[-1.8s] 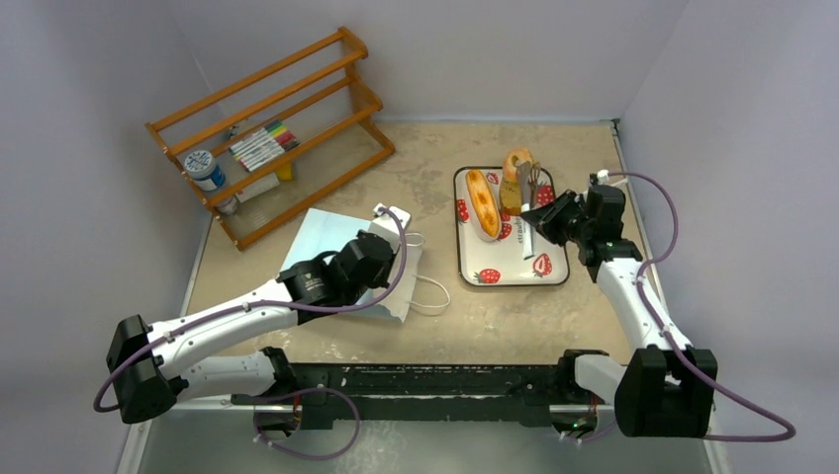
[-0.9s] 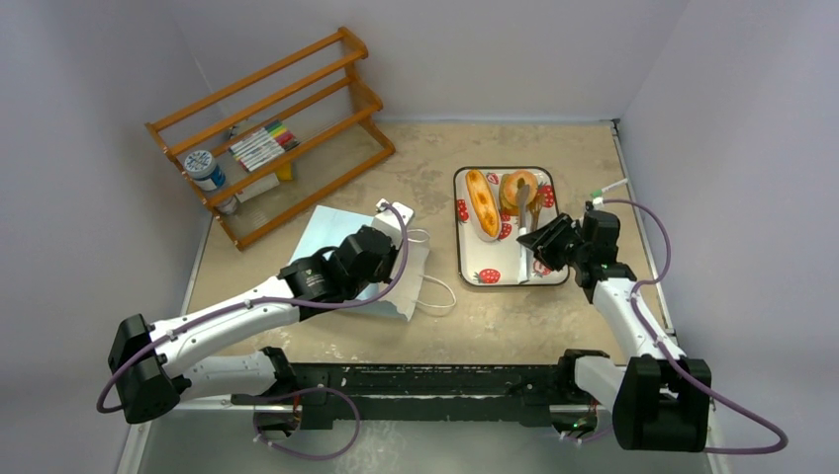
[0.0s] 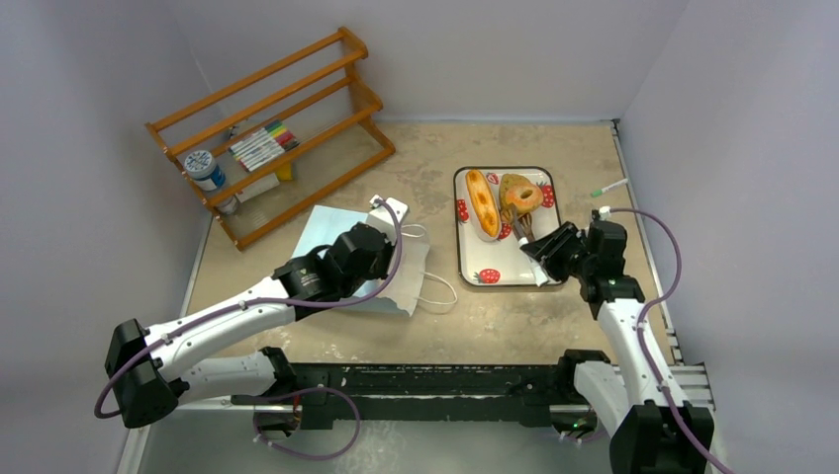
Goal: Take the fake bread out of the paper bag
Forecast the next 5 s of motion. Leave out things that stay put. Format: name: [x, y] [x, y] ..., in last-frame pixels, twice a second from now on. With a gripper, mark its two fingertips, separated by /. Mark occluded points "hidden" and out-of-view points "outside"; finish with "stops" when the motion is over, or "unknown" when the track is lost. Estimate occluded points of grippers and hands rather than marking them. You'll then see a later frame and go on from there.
light blue paper bag: [357, 261] [357, 261] [357, 262] [354, 262] [346, 264] stops
metal tongs: [528, 245] [514, 245] [484, 239] [454, 247] [446, 279] [437, 303] [427, 302] [418, 300] stops
robot's left gripper: [390, 247]/[392, 248] [391, 247]/[392, 248] [390, 247]/[391, 248] [382, 248]/[383, 248] [373, 256]/[375, 257] [367, 257]/[368, 257] [359, 249]/[361, 249] stops
robot's right gripper: [523, 247]/[531, 256] [525, 253]/[534, 261] [520, 241]/[529, 246] [450, 259]/[461, 258] [446, 295]/[457, 292] [437, 312]/[447, 309] [423, 310]/[431, 306] stops

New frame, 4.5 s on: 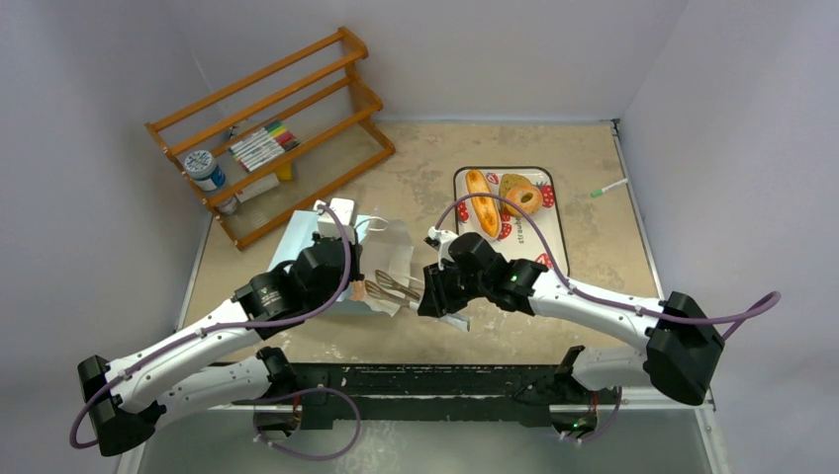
light blue paper bag: [340, 262] [340, 263] [340, 263] [338, 266] [335, 270] [330, 276] [332, 279] [348, 273] [359, 269] [355, 271] [351, 272]
metal tongs: [416, 301] [416, 301] [416, 301] [409, 299] [400, 297] [396, 289] [399, 282] [413, 282] [421, 282] [412, 282] [402, 280]
robot's left gripper: [360, 245]/[361, 246] [360, 246]/[361, 247] [359, 246]/[361, 247] [356, 246]/[358, 246] [351, 261]/[352, 261] [351, 268]/[353, 269] [374, 269]/[375, 269] [402, 252]/[403, 253] [381, 260]/[382, 260] stops
robot's right gripper: [419, 311]/[428, 307] [419, 311]/[428, 307] [419, 311]/[428, 307] [415, 307]/[425, 302] [403, 306]/[414, 300] [394, 300]/[404, 294] [398, 288]/[407, 283] [419, 284]/[428, 279] [421, 291]/[430, 287] [414, 293]/[422, 290] [403, 283]/[410, 282]

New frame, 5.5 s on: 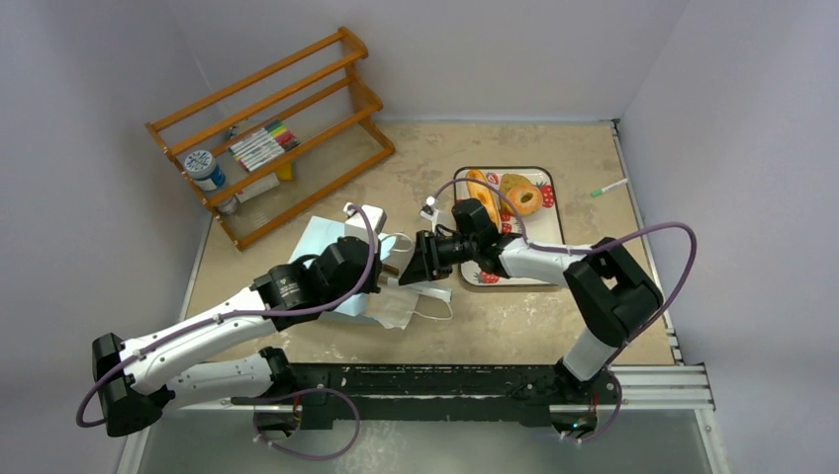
metal tongs: [399, 279] [394, 281] [386, 282] [381, 292] [390, 283] [404, 284] stops
robot's left gripper: [381, 265]/[383, 265] [382, 264]/[383, 264] [385, 267]/[387, 267] [383, 263]/[385, 264] [373, 257]/[375, 258] [363, 257]/[365, 257] [364, 257]/[366, 257] [371, 260]/[373, 260] [367, 261]/[369, 261] stops
robot's right gripper: [399, 282]/[407, 282] [398, 279]/[406, 278] [385, 279]/[394, 279] [387, 289]/[390, 289] [394, 282]/[394, 282] [409, 283]/[409, 283] [415, 281]/[415, 281] [410, 284]/[418, 281] [403, 270]/[431, 255] [421, 238]/[452, 226] [410, 261]/[432, 247]

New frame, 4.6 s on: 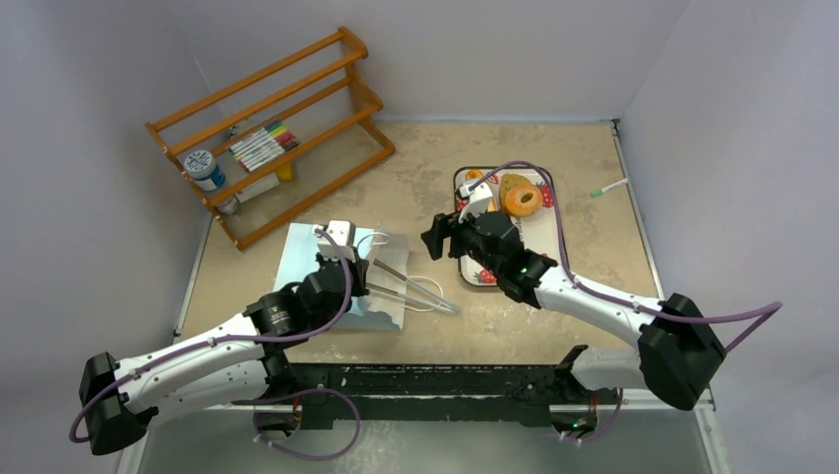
metal tongs: [406, 289] [406, 289] [406, 290] [405, 290] [403, 291] [400, 291] [397, 297] [393, 303] [388, 305] [382, 294] [377, 272]
robot's left gripper: [365, 260]/[367, 260] [364, 259]/[366, 259] [363, 260]/[364, 260] [361, 262]/[363, 262] [361, 261]/[363, 261] [347, 254]/[348, 254] [366, 261]/[368, 262] [380, 256]/[385, 258] [353, 246]/[380, 249] [320, 246]/[347, 230] [288, 278]/[310, 255]
robot's right gripper: [422, 235]/[450, 224] [407, 266]/[430, 250] [401, 293]/[423, 273] [403, 299]/[422, 281] [402, 298]/[408, 290] [400, 298]/[406, 292] [399, 307]/[403, 301] [397, 314]/[402, 309] [383, 308]/[387, 303] [377, 301]/[382, 296] [377, 273]/[382, 269]

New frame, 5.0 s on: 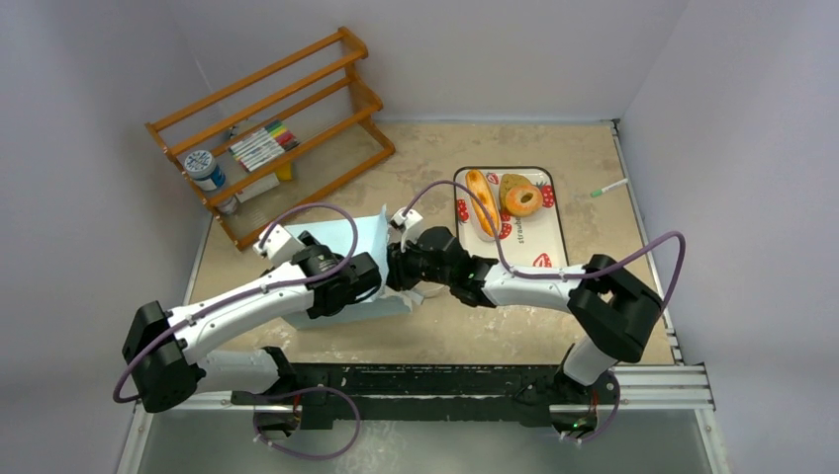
light blue paper bag: [343, 268] [351, 243] [357, 224] [359, 222] [363, 223] [366, 227] [366, 227] [366, 227] [364, 224] [362, 220] [359, 217]
metal tongs: [376, 274] [389, 256] [399, 246] [405, 255] [412, 269] [417, 283] [418, 292] [421, 295] [414, 289] [404, 282] [395, 285]
robot's left gripper: [289, 278]/[311, 255] [285, 281]/[305, 256] [286, 294]/[305, 273] [289, 288]/[304, 263] [287, 263]/[297, 235] [267, 267]/[277, 238] [264, 267]/[275, 238] [265, 264]/[276, 235] [267, 261]/[279, 232] [270, 258]/[282, 230] [273, 257]/[286, 230]
robot's right gripper: [377, 275]/[382, 271] [393, 241]/[399, 238] [400, 233]/[406, 231] [407, 240]/[413, 238] [408, 272]/[414, 269] [405, 292]/[411, 290] [412, 297]/[419, 294] [416, 303]/[426, 298] [410, 303]/[422, 299] [397, 286]/[409, 282] [383, 273]/[398, 269]

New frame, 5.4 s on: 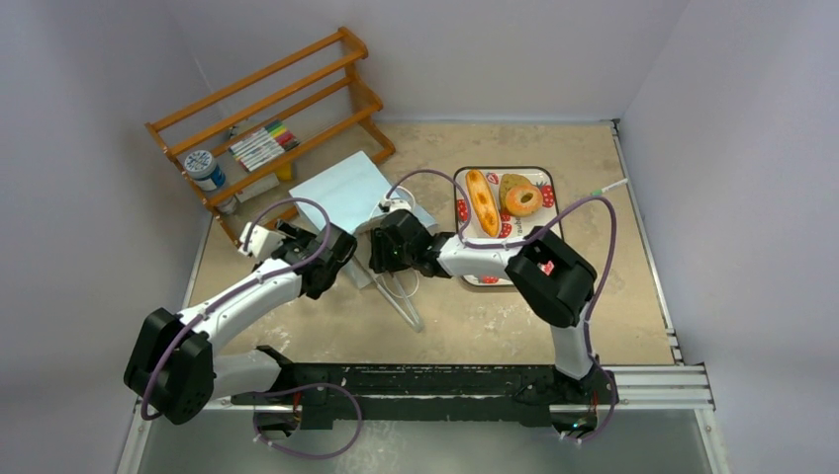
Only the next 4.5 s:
metal tongs: [388, 288] [386, 288] [383, 288] [378, 289] [396, 292] [413, 293] [406, 286] [402, 280] [401, 284] [400, 287]
robot's right gripper: [372, 263]/[387, 260] [379, 273]/[398, 267] [370, 287]/[393, 277] [367, 279]/[376, 276] [378, 278]/[383, 276] [404, 279]/[409, 278] [389, 282]/[396, 280] [388, 270]/[400, 267] [389, 279]/[400, 279] [387, 273]/[397, 276]

